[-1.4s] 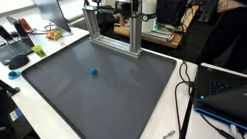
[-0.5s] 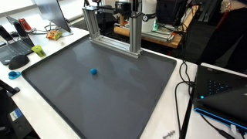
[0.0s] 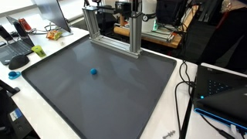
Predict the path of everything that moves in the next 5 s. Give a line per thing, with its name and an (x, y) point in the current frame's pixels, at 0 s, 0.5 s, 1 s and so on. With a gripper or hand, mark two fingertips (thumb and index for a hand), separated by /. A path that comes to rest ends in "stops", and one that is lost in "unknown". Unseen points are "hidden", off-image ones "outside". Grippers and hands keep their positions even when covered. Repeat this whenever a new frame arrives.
gripper: outside outside outside outside (113, 1)/(126, 4) (114, 5)/(126, 8) (114, 7)/(127, 10) (115, 8)/(127, 11) (117, 9)/(124, 11) (118, 9)/(124, 10) (116, 7)/(122, 9)

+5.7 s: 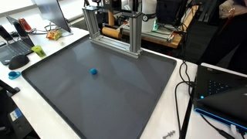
wooden roller with black grip block: (112, 20) (101, 28) (96, 34) (94, 42) (92, 52) (91, 58) (90, 60) (90, 61) (90, 61) (89, 62) (88, 64)
gripper: (106, 6)/(113, 7) (94, 12)/(101, 14) (89, 20)/(96, 22) (89, 29)/(94, 32) (87, 43)/(92, 46) (84, 46)/(89, 49) (85, 49)/(89, 52) (85, 49)/(90, 53) stops

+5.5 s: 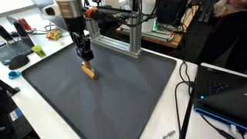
wooden roller with black grip block: (87, 65) (86, 68) (87, 66) (89, 64) (89, 63) (91, 63) (94, 62) (94, 61) (89, 60) (90, 47) (90, 32)
gripper: (82, 53)/(87, 56) (81, 56)/(85, 60) (82, 54)/(86, 58) (83, 52)/(87, 56) (83, 52)/(88, 56) (85, 51)/(90, 55) (90, 51)/(94, 54) (88, 51)/(92, 54) (83, 49)/(87, 52) (80, 37)/(87, 39) (82, 18)/(92, 19)

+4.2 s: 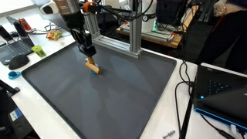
wooden roller with black grip block: (91, 60) (89, 38) (92, 31) (93, 32) (94, 43) (90, 55) (91, 58) stops
gripper: (84, 49)/(89, 52) (79, 26)/(87, 27) (85, 19)/(95, 19) (85, 20)/(95, 20) (86, 35)/(96, 33) (84, 47)/(93, 45) (84, 52)/(93, 49) stops

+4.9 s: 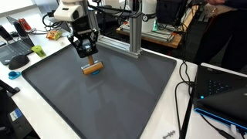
human hand: (207, 2)/(212, 5) (210, 1)/(215, 4) (213, 1)/(219, 4) (216, 1)/(222, 5) (218, 2)/(224, 5) (217, 2)/(223, 5) (213, 2)/(219, 6) (208, 2)/(215, 6) (205, 3)/(212, 7) (206, 3)/(212, 7) (214, 2)/(220, 5)
gripper: (84, 53)/(92, 51) (84, 53)/(92, 50) (84, 53)/(92, 51) (85, 54)/(93, 51) (87, 55)/(94, 52) (88, 56)/(96, 53) (88, 56)/(96, 53) (88, 56)/(96, 53) (86, 55)/(94, 52) (84, 53)/(92, 50) (82, 53)/(90, 50)

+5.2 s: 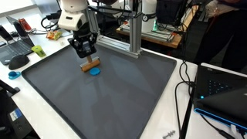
wooden roller with black grip block: (89, 58) (90, 59) (91, 60) (96, 61) (101, 61) (95, 49) (88, 40) (88, 42) (93, 43) (94, 47) (92, 59)
human hand: (219, 1)/(225, 3) (224, 1)/(231, 5) (226, 1)/(233, 5) outside outside outside outside outside outside outside outside
gripper: (83, 53)/(91, 51) (85, 55)/(93, 51) (87, 55)/(94, 52) (96, 60)/(103, 56) (97, 60)/(104, 56) (87, 40)/(97, 37) (79, 29)/(89, 29) (80, 29)/(87, 31) (87, 30)/(91, 33) (88, 32)/(92, 36) (86, 48)/(89, 53)

